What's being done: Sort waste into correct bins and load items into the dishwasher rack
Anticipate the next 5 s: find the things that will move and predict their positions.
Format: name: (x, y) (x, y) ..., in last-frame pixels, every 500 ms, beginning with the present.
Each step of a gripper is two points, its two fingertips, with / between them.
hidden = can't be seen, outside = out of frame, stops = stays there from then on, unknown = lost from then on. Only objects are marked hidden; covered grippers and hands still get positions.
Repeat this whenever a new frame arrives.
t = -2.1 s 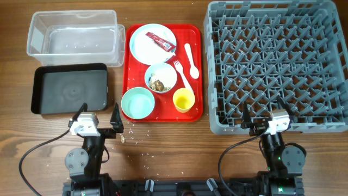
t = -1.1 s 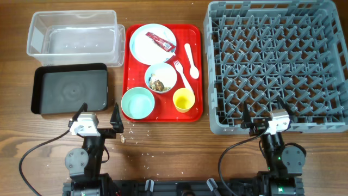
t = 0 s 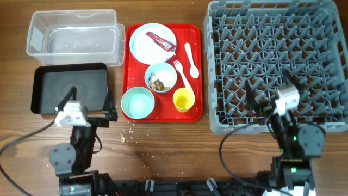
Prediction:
red wrapper: (160, 42) (160, 42) (160, 42) (159, 46) (152, 42) (123, 36) (97, 34) stops
white napkin: (152, 48) (152, 48) (152, 48) (152, 50) (148, 47) (119, 44) (93, 43) stops
light blue bowl: (160, 78) (160, 78) (160, 78) (160, 78) (160, 78) (160, 78) (160, 78) (160, 78) (160, 76) (140, 73) (97, 70)
rice and food scraps: (160, 81) (160, 81) (160, 81) (160, 81) (160, 81) (160, 81) (160, 81) (160, 81) (159, 80) (140, 80) (101, 86)
robot's left gripper: (76, 88)/(109, 91) (114, 13)/(141, 15) (141, 36)/(165, 32) (142, 45)/(166, 41) (153, 44)/(154, 44) (77, 33)/(90, 24) (103, 30)/(125, 22) (171, 69)/(187, 70) (175, 77)/(176, 77) (161, 63)/(161, 63) (86, 73)/(86, 73)
robot's right gripper: (247, 81)/(282, 70) (239, 51)/(267, 40) (237, 52)/(265, 44) stops

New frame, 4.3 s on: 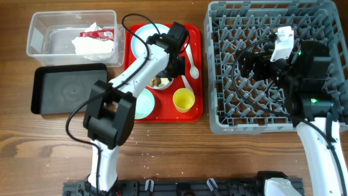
light blue bowl: (159, 75) (117, 71) (75, 68) (59, 69) (62, 67) (83, 68) (115, 71) (146, 75) (153, 76) stops
rice and food scraps: (158, 78) (119, 84) (80, 89) (65, 91) stops
yellow cup: (184, 100) (184, 100) (184, 100) (184, 100) (184, 100) (184, 100) (184, 100) (184, 100) (183, 79) (181, 52) (184, 48)
robot's left gripper: (175, 75)/(175, 75) (103, 63)/(103, 63) (61, 65)/(61, 65) (48, 59)/(48, 59) (51, 59)/(51, 59) (61, 57)/(61, 57) (166, 55)/(166, 55) (162, 71)/(178, 74) (177, 93)/(179, 94) (171, 45)/(171, 45) (175, 45)/(175, 45)
robot's right gripper: (237, 52)/(264, 46) (237, 52)/(264, 46) (237, 52)/(264, 46) (237, 50)/(264, 45) (238, 50)/(264, 45) (238, 50)/(264, 45) (238, 50)/(264, 45) (238, 50)/(264, 45) (237, 51)/(264, 47) (211, 51)/(220, 38) (196, 61)/(197, 46)

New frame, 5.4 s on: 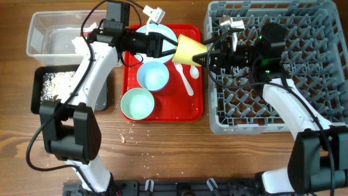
light blue bowl: (153, 76) (153, 76) (153, 76) (153, 76) (156, 76) (163, 77) hidden (245, 9) (234, 13) (226, 15) (226, 15)
yellow cup: (190, 51) (228, 73) (247, 90) (242, 96) stops
robot's left gripper: (181, 47)/(183, 48) (137, 39)/(153, 40) (133, 41)/(149, 42) (133, 43)/(149, 44) (70, 40)/(95, 29) (59, 41)/(84, 28) stops
robot's right gripper: (194, 58)/(195, 48) (221, 66)/(233, 68) (244, 90)/(262, 92) (224, 42)/(248, 44) (164, 72)/(176, 65) (186, 43)/(186, 43) outside outside (239, 19)/(249, 10) (176, 45)/(193, 34) (152, 99)/(159, 81)

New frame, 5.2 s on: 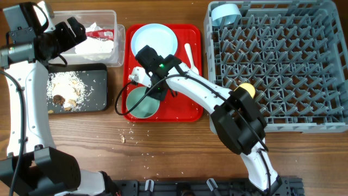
mint green bowl: (142, 102) (172, 60) (243, 34) (253, 29) (239, 44) (236, 48) stops
light blue plate: (154, 44) (154, 44) (154, 44) (154, 44) (154, 44) (154, 44) (164, 43) (214, 38) (264, 33) (275, 34) (270, 36)
robot's right gripper: (154, 96)/(157, 86) (191, 43)/(191, 43) (261, 26)/(261, 26) (264, 27)/(264, 27) (227, 38)/(239, 31) (167, 38)/(178, 36) (173, 55)/(177, 55) (186, 36)/(186, 36) (308, 11)/(308, 11) (292, 14)/(292, 14) (209, 10)/(227, 2)

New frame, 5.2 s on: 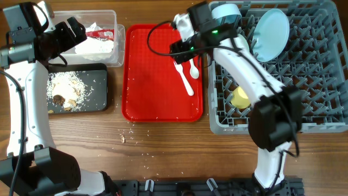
white plastic fork: (184, 78) (184, 78) (206, 65) (225, 68) (223, 84) stops
white plastic spoon: (191, 62) (193, 61) (194, 61) (194, 61) (194, 61) (192, 64) (209, 62) (222, 74) (218, 87) stops
robot's right gripper: (172, 55)/(187, 47) (179, 71)/(186, 67) (184, 71)/(184, 71) (224, 65)/(227, 64) (168, 44)/(183, 37) (187, 63)/(194, 60) (193, 51)/(194, 50) (216, 69)/(232, 68) (257, 61)/(296, 63) (248, 97)/(278, 94) (245, 101)/(275, 98)

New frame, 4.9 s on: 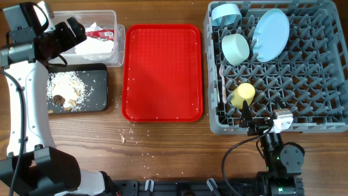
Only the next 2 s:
robot's left gripper: (59, 41)/(84, 28) (56, 41)/(82, 29) (70, 96)/(100, 91) (77, 107)/(105, 102) (77, 107)/(105, 103)

